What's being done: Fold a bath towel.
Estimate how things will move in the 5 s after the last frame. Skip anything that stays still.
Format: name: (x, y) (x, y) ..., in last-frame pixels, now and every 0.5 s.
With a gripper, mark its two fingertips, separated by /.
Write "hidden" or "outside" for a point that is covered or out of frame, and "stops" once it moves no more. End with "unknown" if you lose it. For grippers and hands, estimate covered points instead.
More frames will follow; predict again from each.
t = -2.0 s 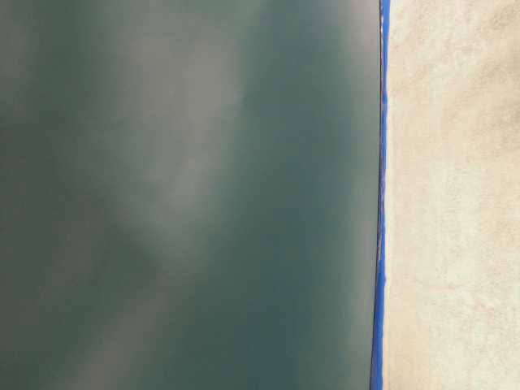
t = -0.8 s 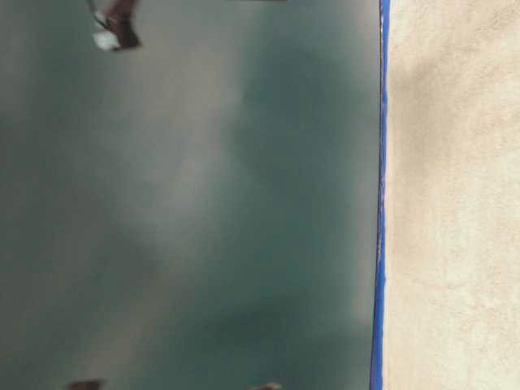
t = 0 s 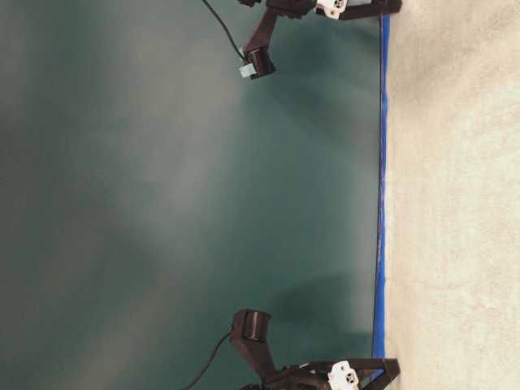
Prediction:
beige bath towel: (455, 195) (453, 195) (444, 196) (430, 197) (480, 191) (504, 173) hidden hidden hidden hidden hidden
left gripper: (398, 367)/(395, 362) (391, 376)/(389, 372) (386, 383)/(383, 380) outside outside outside outside outside outside outside outside

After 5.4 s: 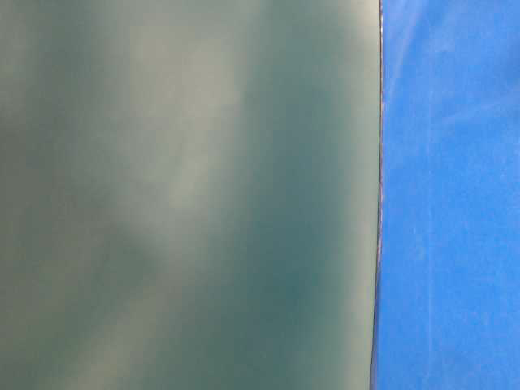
beige bath towel: hidden hidden (494, 265) (399, 193) (362, 205) (325, 217) (286, 206) (350, 204) (445, 163) (459, 146) (459, 146)
right gripper: outside outside outside outside outside (123, 5)/(117, 2) outside outside (321, 90)/(321, 83) (333, 109)/(328, 104) outside

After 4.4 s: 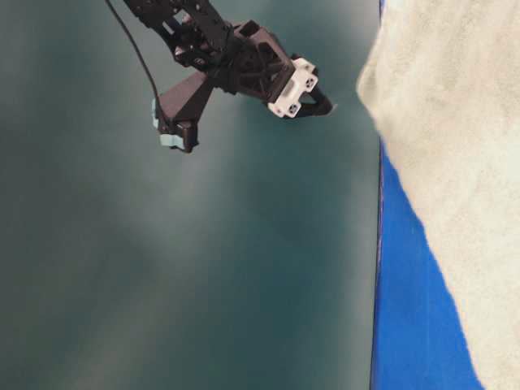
beige bath towel: (459, 146) (459, 146) (459, 146) (459, 146) (459, 146) (459, 144) (452, 145) (456, 158) (460, 172) (463, 183) (463, 183)
right gripper: (333, 109)/(328, 104) outside outside outside outside outside (366, 15)/(362, 11) (407, 59)/(401, 51) (449, 103)/(440, 92) (471, 129)/(460, 117) (411, 84)/(405, 74)

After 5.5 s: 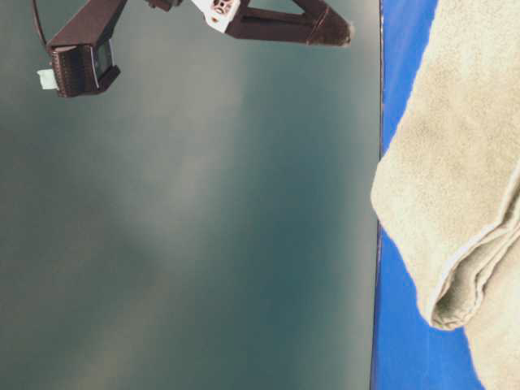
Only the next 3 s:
beige bath towel: (463, 183) (463, 183) (463, 183) (463, 185) (441, 178) (438, 167) (448, 173)
left gripper: outside outside outside outside (357, 73)/(349, 62) (384, 52)/(369, 42) (389, 43)/(353, 34)
right gripper: (351, 37)/(349, 31) (356, 34)/(355, 27) (353, 26)/(351, 20) outside outside outside outside

